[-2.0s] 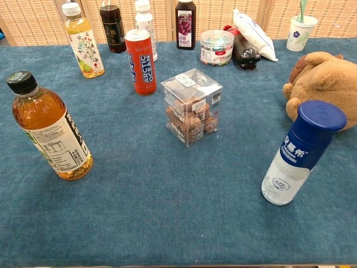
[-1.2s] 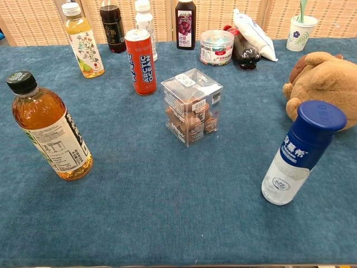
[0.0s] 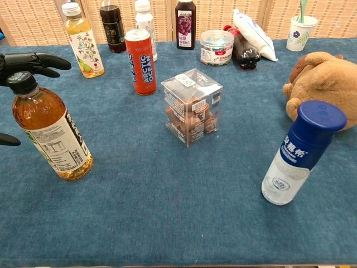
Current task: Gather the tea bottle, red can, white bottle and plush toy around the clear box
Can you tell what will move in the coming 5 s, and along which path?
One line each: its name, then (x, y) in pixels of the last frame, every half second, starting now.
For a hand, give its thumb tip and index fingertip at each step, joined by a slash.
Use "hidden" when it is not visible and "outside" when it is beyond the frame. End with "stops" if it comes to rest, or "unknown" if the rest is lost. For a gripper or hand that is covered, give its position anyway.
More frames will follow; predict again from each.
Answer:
amber tea bottle with black cap: (51, 128) (51, 130) (66, 100) (117, 85) (141, 97) (149, 100) (155, 102) stops
left robot hand: (20, 143)/(70, 66) (40, 137)/(66, 107) (56, 111)/(79, 74) (113, 93)/(131, 56) (138, 104)/(151, 70) (141, 109)/(160, 54) (118, 86)/(138, 22) (86, 46)/(107, 0) (98, 49)/(122, 4) (126, 58)/(149, 14) (135, 63)/(155, 29)

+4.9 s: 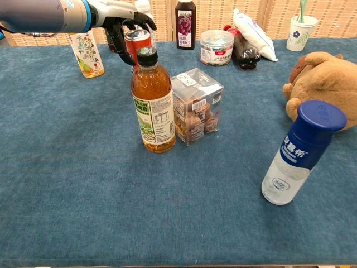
red soda can: (142, 62) (142, 59) (159, 60) (169, 66) (171, 74) (171, 77) stops
left robot hand: (134, 64)/(156, 29) (137, 57)/(150, 31) (143, 58)/(169, 32) (150, 62)/(181, 44) (152, 66)/(183, 56) (148, 64)/(191, 41) (121, 46)/(159, 7) (51, 34)/(81, 0) outside outside outside
right robot hand: outside outside outside outside outside outside outside outside outside (356, 167)/(303, 87) (354, 173)/(277, 89)

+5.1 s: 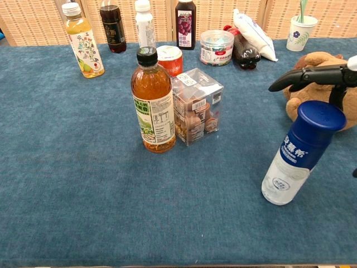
white bottle with blue top: (301, 151) (297, 150) (281, 139) (254, 116) (229, 101) (221, 96) (219, 96) (227, 100) (236, 102) (239, 102) (239, 102)
right robot hand: (354, 174)/(270, 89) (311, 150)/(272, 122) (286, 134)/(262, 120) (255, 110)/(234, 98) (225, 93)/(208, 82) (215, 88)/(201, 77) (213, 89)/(199, 78) (221, 94)/(207, 83) (232, 106)/(202, 77) (241, 117)/(196, 56) (322, 53)/(298, 9)

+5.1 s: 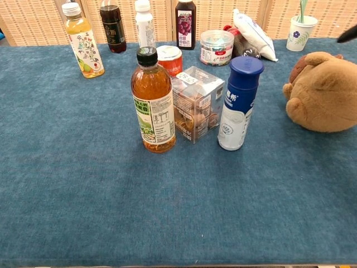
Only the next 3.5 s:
brown plush toy: (325, 92) (325, 92) (325, 93) (318, 92) (292, 80) (259, 69) (249, 76) (247, 82)
right robot hand: (338, 41)/(318, 0) (356, 78)/(340, 26) (356, 89)/(315, 49) (351, 87)/(293, 59) (318, 73)/(284, 48) (283, 63)/(252, 33) (268, 71)/(237, 44) (271, 79)/(233, 50)

